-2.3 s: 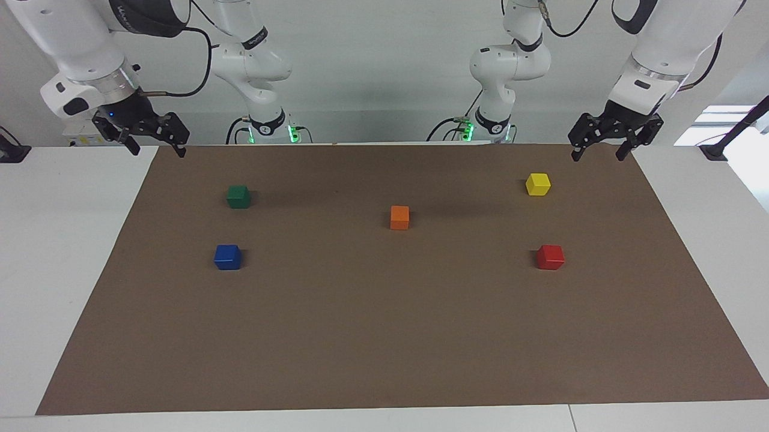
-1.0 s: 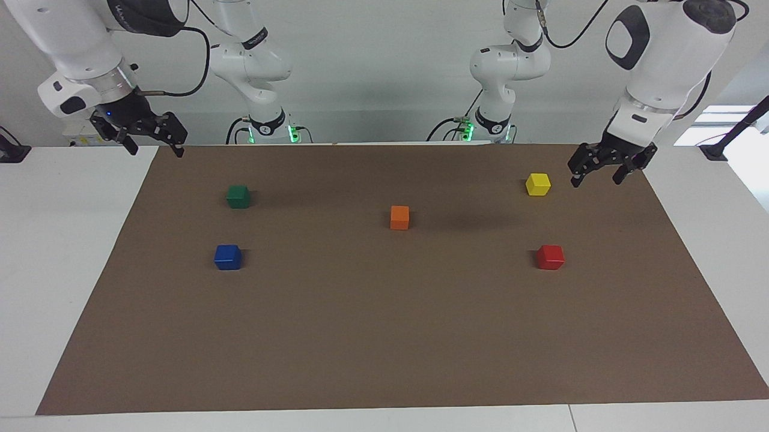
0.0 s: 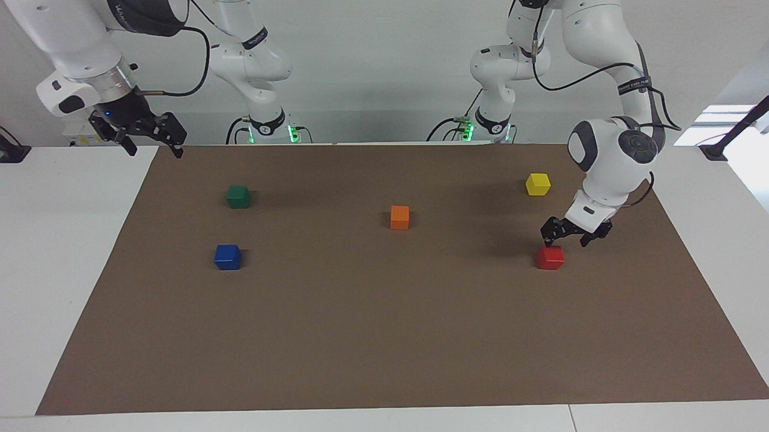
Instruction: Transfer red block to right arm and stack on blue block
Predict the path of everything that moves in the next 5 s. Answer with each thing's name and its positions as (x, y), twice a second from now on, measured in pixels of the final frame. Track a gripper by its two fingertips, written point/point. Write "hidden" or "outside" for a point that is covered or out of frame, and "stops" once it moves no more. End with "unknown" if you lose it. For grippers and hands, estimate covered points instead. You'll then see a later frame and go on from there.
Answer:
red block: (550, 257) (550, 257) (547, 250) (517, 213) (448, 167) (393, 149) (364, 148) (338, 143) (329, 152) (320, 163) (313, 173)
robot's left gripper: (548, 246)/(581, 245) (534, 258)/(566, 258) (534, 256)/(552, 256) (512, 218)/(526, 212) (436, 164)/(446, 155) (376, 150)/(381, 137) (354, 162)/(350, 147) (332, 152)/(328, 138) (323, 163)/(319, 149) (312, 175)/(307, 160) (307, 184)/(302, 170)
robot's right gripper: (135, 152)/(178, 154) (135, 152)/(178, 154) (135, 152)/(178, 154) (141, 153)/(184, 154) (182, 164)/(214, 149) (233, 183)/(240, 154) (273, 180)/(262, 148) (289, 182)/(269, 152) (308, 176)/(288, 149) (318, 175)/(300, 153) (322, 177)/(304, 154)

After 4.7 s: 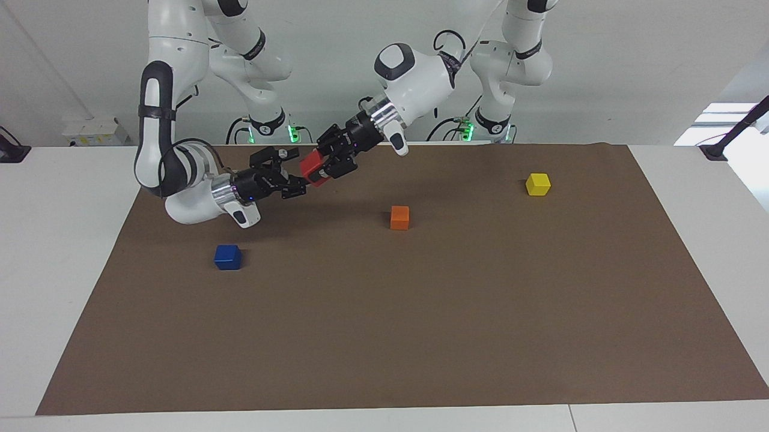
red block: (316, 168) (310, 176) (310, 178) (311, 180) (312, 181) (302, 188) (269, 198) (222, 226) (191, 246) (210, 251) (212, 253)
robot's left gripper: (310, 178)/(305, 163) (306, 184)/(302, 170) (306, 184)/(301, 170) (306, 185)/(301, 171) (317, 182)/(307, 159) (379, 204)/(361, 182) (457, 235)/(431, 213) (522, 253)/(506, 232) (551, 248)/(558, 228) (550, 211)/(581, 201) (533, 181)/(568, 175)
robot's right gripper: (319, 176)/(300, 153) (327, 177)/(309, 155) (329, 175)/(319, 161) (329, 176)/(319, 162) (331, 178)/(321, 165) (323, 186)/(315, 174) (283, 200)/(283, 190) (233, 228)/(242, 222) (190, 251)/(209, 250) (206, 256)/(228, 254) (207, 259)/(228, 258)

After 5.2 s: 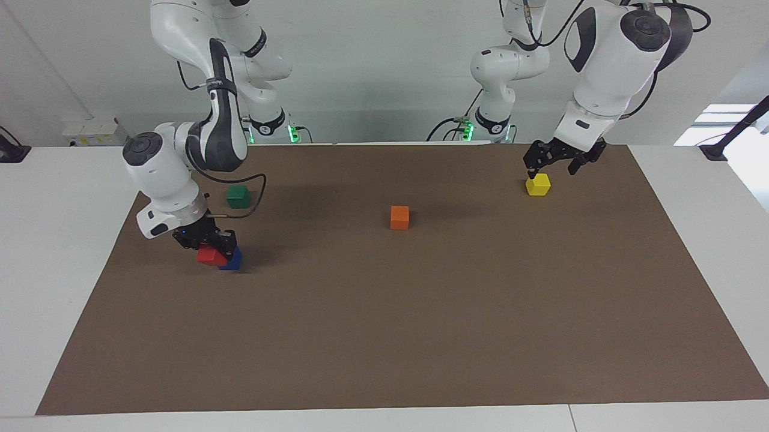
robot's left gripper: (534, 176)/(571, 172) (534, 179)/(572, 177) (542, 169)/(580, 166) (544, 167)/(582, 164) (549, 165)/(588, 162) (558, 167)/(596, 163) stops

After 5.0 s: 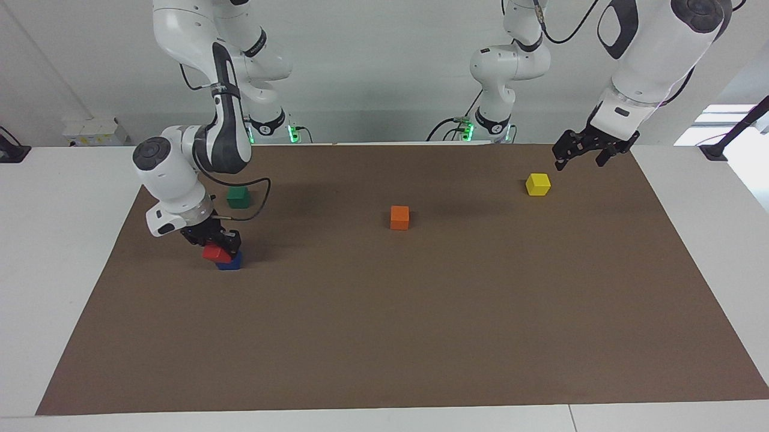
robot's right gripper: (215, 252)/(233, 256) (215, 252)/(233, 256) (215, 252)/(233, 255) (218, 253)/(237, 255) (217, 253)/(236, 255) (215, 253)/(235, 255) (214, 253)/(233, 254) (210, 248)/(240, 252) (210, 247)/(242, 250) (199, 229)/(234, 230) (179, 189)/(217, 190)

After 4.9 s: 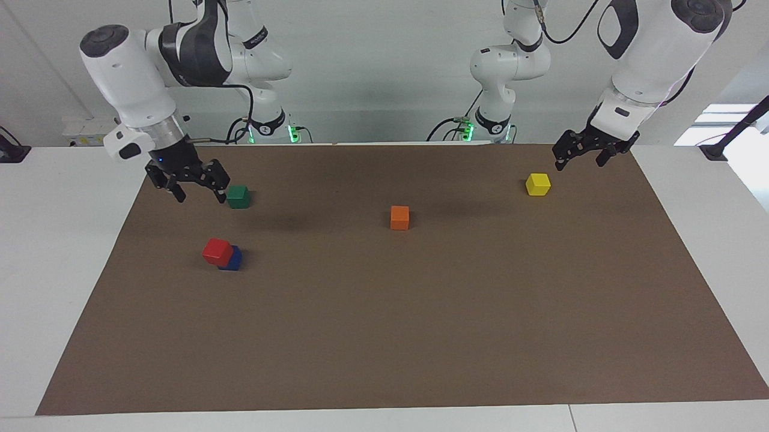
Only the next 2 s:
robot's right gripper: (183, 198)/(221, 199) (160, 153)/(200, 155) (151, 153)/(192, 156) stops

